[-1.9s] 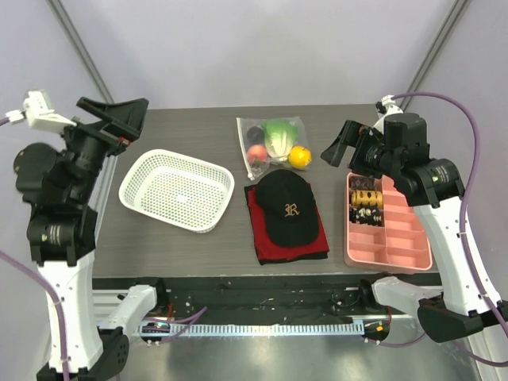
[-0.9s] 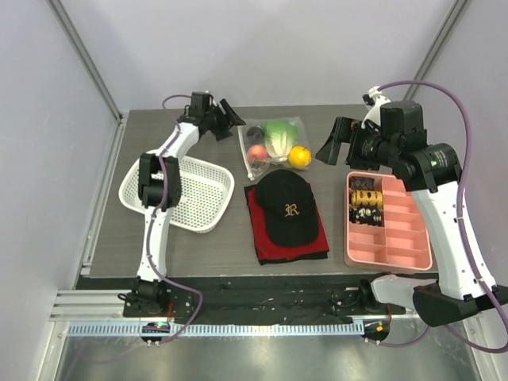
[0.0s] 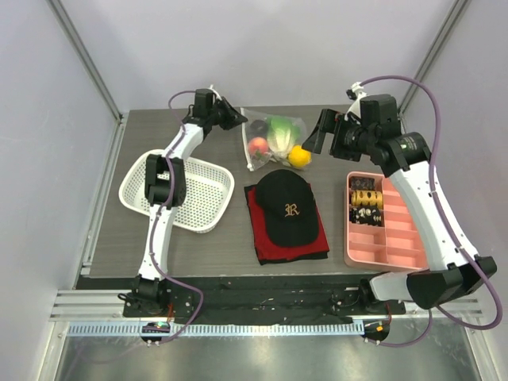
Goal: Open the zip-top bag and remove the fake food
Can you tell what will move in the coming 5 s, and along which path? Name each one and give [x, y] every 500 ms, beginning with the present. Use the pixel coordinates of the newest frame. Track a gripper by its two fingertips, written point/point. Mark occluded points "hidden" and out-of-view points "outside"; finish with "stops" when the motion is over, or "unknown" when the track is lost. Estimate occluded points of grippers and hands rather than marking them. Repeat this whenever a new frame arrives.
clear polka-dot zip-top bag: [273, 141] [274, 130] [277, 128] [277, 129] [263, 128] [258, 128] [259, 130] [263, 136] [267, 139] stops
red fake peach: [258, 147] [265, 129] [271, 124] [273, 124] [265, 123] [262, 124] [264, 125] [265, 128] [268, 128] [268, 131] [268, 132]
green fake lettuce: [281, 137] [281, 129] [281, 129] [279, 130] [259, 130] [254, 129] [254, 133] [260, 142] [264, 144] [264, 147] [267, 150]
yellow-orange fake fruit: [299, 156] [291, 153] [286, 149] [286, 149] [275, 149] [271, 151] [274, 152] [282, 160] [288, 160] [290, 155] [294, 152]
dark purple fake fruit: [258, 128] [264, 113] hidden hidden [251, 110] [249, 111] [249, 114] [249, 120] [249, 124] [246, 131] [245, 138]
robot's left gripper: [246, 119]/[246, 119] [256, 94]/[256, 94] [261, 84]/[261, 84] [268, 88]/[268, 88] [251, 89]/[251, 88] [246, 91]/[246, 90] [245, 96]/[245, 93] [247, 96]/[256, 97] [263, 107]/[273, 123] [278, 123]/[278, 123] [277, 123]/[277, 123]
robot's right gripper: [304, 146]/[330, 152] [279, 109]/[300, 115] [256, 102]/[277, 104] [264, 112]/[282, 111] [273, 126]/[296, 119] [273, 140]/[289, 130] [278, 137]/[279, 136] [281, 133]/[282, 131] [283, 127]/[284, 125] [281, 130]/[281, 128] [280, 133]/[292, 121]

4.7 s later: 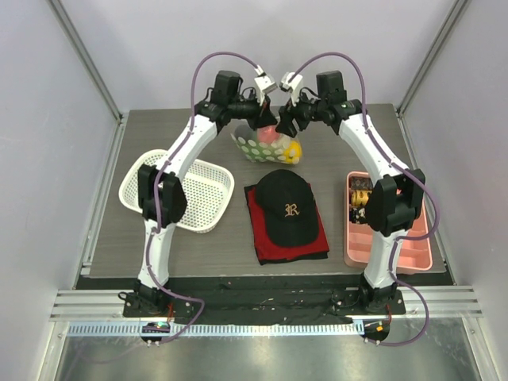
red fake peach: [268, 133] [269, 132] [270, 132] [266, 136] [255, 141] [254, 142] [254, 142] [257, 139] [267, 134] [266, 137] [263, 141]
green fake lettuce: [264, 148] [268, 151] [272, 154] [273, 152] [272, 151] [272, 152] [271, 151] [273, 150] [280, 148] stops
yellow-orange fake fruit: [291, 152] [295, 152] [299, 151] [300, 148] [298, 145] [297, 148] [297, 148] [298, 146] [302, 143] [301, 140] [298, 138]
dark purple fake fruit: [245, 133] [245, 141] [245, 148] [246, 152] [244, 156] [242, 156] [242, 156] [245, 154] [255, 152] [255, 155] [253, 158]
robot's left gripper: [278, 122]/[278, 122] [276, 117]/[277, 117] [276, 115]/[276, 115] [276, 108]/[279, 109] [283, 102]/[285, 104] [281, 110]/[282, 113] [284, 110]/[285, 112] [276, 113]/[276, 114] [234, 139]/[234, 139] [231, 120]/[242, 121] [266, 117]/[273, 119]
robot's right gripper: [276, 130]/[285, 116] [284, 134]/[295, 123] [282, 120]/[289, 112] [281, 115]/[281, 115] [278, 116]/[278, 116] [278, 118]/[278, 118] [276, 119]/[276, 119] [283, 113]/[283, 113] [294, 107]/[294, 107] [288, 109]/[288, 109] [282, 113]/[282, 113]

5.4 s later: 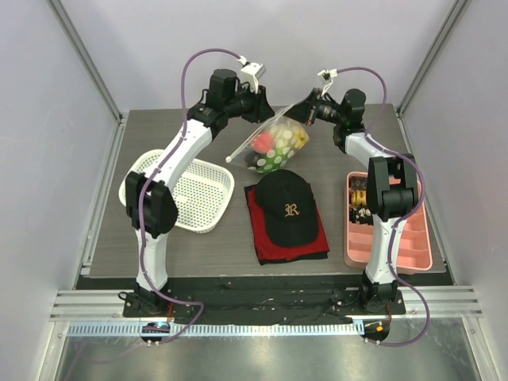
clear polka-dot zip-top bag: [271, 144] [271, 144] [271, 144] [273, 144] [272, 144] [258, 145] [261, 148] [262, 150] [262, 149] [266, 137] [274, 142]
green fake lettuce: [279, 148] [279, 148] [278, 148] [278, 149] [278, 149] [264, 154] [265, 157] [268, 158] [267, 156] [272, 142] [285, 143]
yellow-orange fake fruit: [298, 137] [298, 137] [297, 137] [297, 136] [299, 137] [270, 137] [275, 143] [278, 148] [276, 147] [280, 128] [285, 129]
dark purple fake fruit: [252, 160] [252, 160] [252, 160] [253, 162] [252, 161] [247, 161] [248, 164] [249, 165] [249, 165] [259, 158] [275, 160]
robot's left gripper: [269, 111]/[274, 113] [270, 113]/[276, 116] [268, 117]/[276, 121] [262, 124]/[276, 130] [261, 129]/[264, 130] [260, 123]/[260, 123] [261, 121]/[261, 121] [264, 120]/[264, 120] [264, 119]/[264, 119] [250, 122]/[250, 122] [254, 114]/[255, 114]
robot's right gripper: [282, 113]/[282, 113] [281, 113]/[281, 113] [279, 114]/[279, 114] [278, 114]/[278, 114] [277, 113]/[277, 113] [274, 112]/[286, 118] [274, 117]/[287, 128] [271, 127]/[282, 137] [272, 139]/[276, 142] [275, 120]/[275, 120] [272, 123]/[272, 123]

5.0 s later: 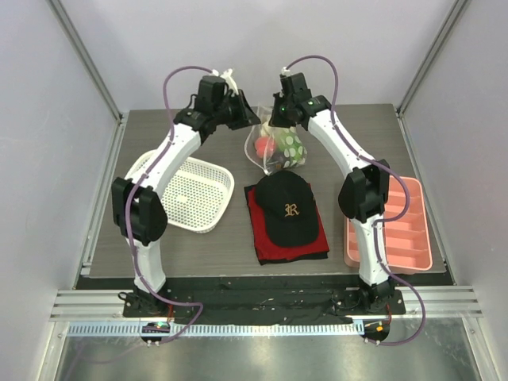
red fake peach: [265, 146] [263, 148] [257, 151] [253, 152] [251, 149] [246, 138] [210, 156] [208, 184] [195, 201] [191, 204] [191, 204]
green fake lettuce: [286, 143] [284, 143] [279, 144] [279, 145] [279, 146] [283, 148] [283, 142] [280, 141] [276, 140] stops
yellow-orange fake fruit: [285, 129] [283, 129] [279, 129] [278, 128] [280, 129] [283, 132] [290, 126] [287, 124] [282, 123] [280, 122] [277, 122]
dark purple fake fruit: [276, 160] [275, 161] [270, 162] [266, 162] [264, 162] [268, 164] [269, 158] [266, 156] [263, 154] stops
robot's left gripper: [258, 121]/[259, 120] [259, 135]/[260, 135] [250, 148]/[263, 143] [242, 156]/[265, 147] [245, 154]/[260, 149] [243, 133]/[254, 124] [201, 166]/[217, 159] [195, 187]/[218, 176] [230, 149]/[234, 147] [258, 137]/[263, 134] [251, 155]/[266, 149]
robot's right gripper: [271, 125]/[271, 125] [266, 124]/[266, 124] [262, 124]/[262, 124] [260, 123]/[260, 123] [259, 125]/[260, 126] [269, 128]/[270, 128] [267, 118]/[268, 118] [264, 117]/[264, 117] [261, 115]/[261, 115] stops

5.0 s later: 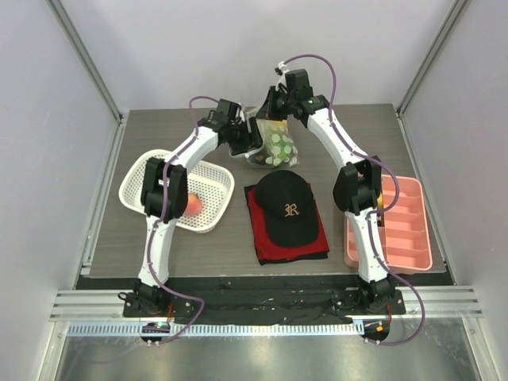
clear polka-dot zip-top bag: [268, 139] [268, 140] [271, 138] [271, 135] [269, 134] [258, 130] [261, 134] [259, 137] [255, 138] [247, 137] [240, 136]
green fake lettuce: [276, 141] [275, 141] [277, 138] [278, 135] [276, 135] [267, 131] [265, 135] [262, 136] [258, 137] [249, 137] [238, 135]
yellow-orange fake fruit: [277, 122] [275, 122] [273, 118] [268, 111] [261, 109] [245, 104] [250, 108] [248, 114] [247, 117] [244, 119] [240, 121]
robot's left gripper: [251, 155]/[266, 149] [252, 159]/[266, 155] [259, 154]/[259, 154] [255, 162]/[268, 157] [253, 163]/[269, 154] [251, 158]/[263, 150] [247, 158]/[254, 154] [255, 147]/[255, 147] [247, 155]/[249, 154] [240, 154]/[245, 151] [233, 156]/[247, 148]
robot's right gripper: [258, 116]/[258, 116] [256, 117]/[256, 117] [259, 115]/[259, 115] [257, 115]/[257, 115] [251, 120]/[251, 120] [242, 118]/[242, 118] [248, 122]/[248, 122] [249, 120]/[249, 120] [251, 119]/[251, 119] stops

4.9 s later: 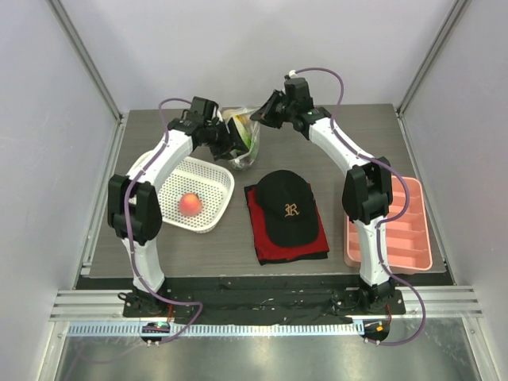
clear polka-dot zip-top bag: [240, 137] [238, 134] [253, 133] [268, 134] [270, 133] [267, 134] [263, 137] [263, 139] [264, 140] [270, 136] [276, 133]
green fake lettuce: [240, 133] [231, 140] [250, 141] [273, 139] [275, 136] [275, 138] [270, 141] [268, 142] [268, 141] [275, 127] [278, 119]
yellow-orange fake fruit: [240, 121] [238, 123] [255, 121] [273, 117] [281, 118] [284, 120] [278, 125] [274, 128] [272, 130] [277, 134] [281, 138]
dark purple fake fruit: hidden hidden hidden [267, 155] [260, 150] [255, 148] [251, 152] [250, 153] [250, 153] [259, 150] [266, 147]
robot's left gripper: [234, 157]/[247, 150] [240, 145]/[250, 138] [247, 134]/[260, 128] [271, 119]/[272, 119] [259, 128]/[261, 126] [260, 129]/[266, 125] [259, 131]/[259, 131] [266, 139]/[266, 139] [260, 131]/[260, 131] [273, 121]/[273, 121] [275, 118]/[276, 118]
robot's right gripper: [254, 118]/[254, 118] [256, 113]/[257, 113] [273, 111]/[273, 111] [274, 109]/[274, 109] [270, 106]/[270, 106] [261, 109]/[261, 109] [259, 117]/[260, 117] [271, 114]/[271, 114] [281, 114]/[282, 114] [286, 107]/[286, 107] [295, 109]/[295, 109]

